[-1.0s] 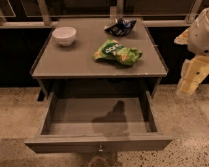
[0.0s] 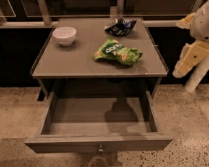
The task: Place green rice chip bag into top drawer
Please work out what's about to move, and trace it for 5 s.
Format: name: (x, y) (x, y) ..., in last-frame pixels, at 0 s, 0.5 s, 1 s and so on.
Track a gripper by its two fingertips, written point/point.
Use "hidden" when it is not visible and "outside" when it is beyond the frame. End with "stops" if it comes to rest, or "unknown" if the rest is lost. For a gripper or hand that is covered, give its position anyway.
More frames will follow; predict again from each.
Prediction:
green rice chip bag: (118, 53) (118, 53) (118, 53) (118, 53) (118, 53) (118, 53) (118, 53) (116, 51) (115, 48) (116, 47) (117, 45)
robot gripper: (176, 76)/(176, 24) (164, 64)/(165, 18) (151, 52)/(154, 12) (137, 52)/(140, 15) (130, 53)/(133, 21) (127, 56)/(129, 27) (126, 60)/(130, 33) (125, 58)/(127, 39) (124, 57)/(124, 45) (124, 55)/(125, 46) (124, 52)/(125, 46)

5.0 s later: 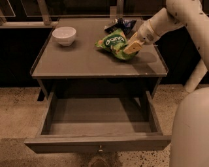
green rice chip bag: (117, 45) (119, 48) (123, 54) (125, 61) (125, 70) (123, 83) (126, 104) (128, 110) (127, 110) stops
robot gripper: (124, 52)/(125, 46) (125, 53)/(126, 47) (128, 56)/(130, 50) (129, 62)/(131, 57) (128, 70)/(130, 65) (127, 84)/(129, 79) (130, 106)/(133, 101) (131, 109)/(133, 104) (130, 107)/(133, 103) stops

